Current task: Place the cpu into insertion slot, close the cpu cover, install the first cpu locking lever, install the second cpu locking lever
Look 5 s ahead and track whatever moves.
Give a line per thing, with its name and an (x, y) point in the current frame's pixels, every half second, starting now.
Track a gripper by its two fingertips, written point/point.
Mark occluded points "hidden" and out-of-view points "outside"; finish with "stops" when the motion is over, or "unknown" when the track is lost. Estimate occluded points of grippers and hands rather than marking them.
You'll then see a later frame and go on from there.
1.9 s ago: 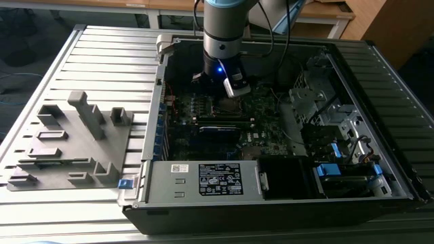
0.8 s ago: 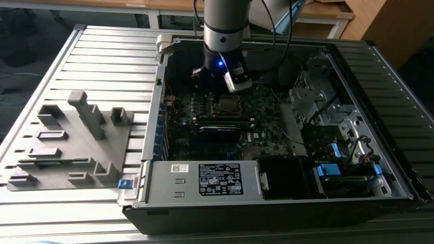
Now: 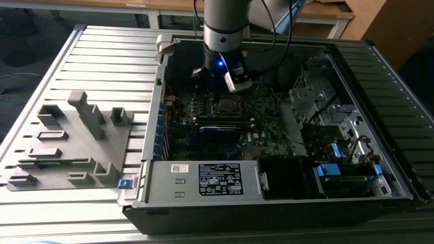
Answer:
gripper: (220, 98)/(219, 98) (221, 98)/(220, 98) (224, 98)/(224, 98) (228, 98)/(227, 98) stops

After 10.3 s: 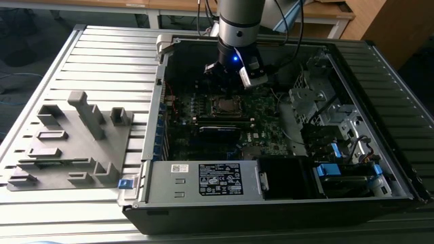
gripper: (230, 95)/(230, 95) (230, 95)/(230, 95) (230, 95)/(230, 95) (230, 93)/(230, 93) (230, 91)/(230, 91) (230, 91)/(230, 91) (228, 91)/(228, 91) (222, 91)/(222, 91) (216, 91)/(216, 91) stops

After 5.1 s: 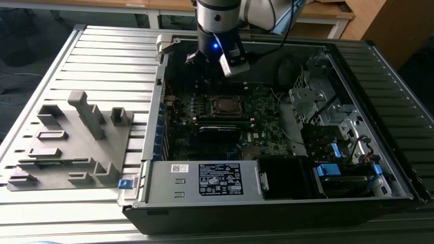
gripper: (216, 88)/(216, 88) (216, 87)/(216, 87) (213, 88)/(212, 88) (209, 88)/(209, 88) (208, 88)/(208, 88) (208, 87)/(208, 87) (207, 86)/(206, 86) (205, 83)/(205, 83) stops

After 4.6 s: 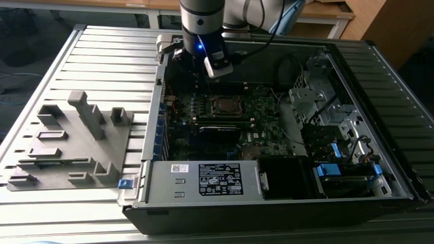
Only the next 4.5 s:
metal cpu locking lever: (208, 87) (208, 87) (208, 87) (208, 87) (208, 87) (209, 87) (212, 87) (217, 88) (222, 89) (223, 89)
gripper: (205, 81)/(205, 81) (204, 81)/(204, 81) (204, 80)/(204, 80) (204, 79)/(204, 79) (204, 78)/(204, 78) (205, 78)/(204, 78) (208, 78)/(207, 78) (212, 79)/(212, 79) (216, 81)/(215, 81) (216, 81)/(216, 81)

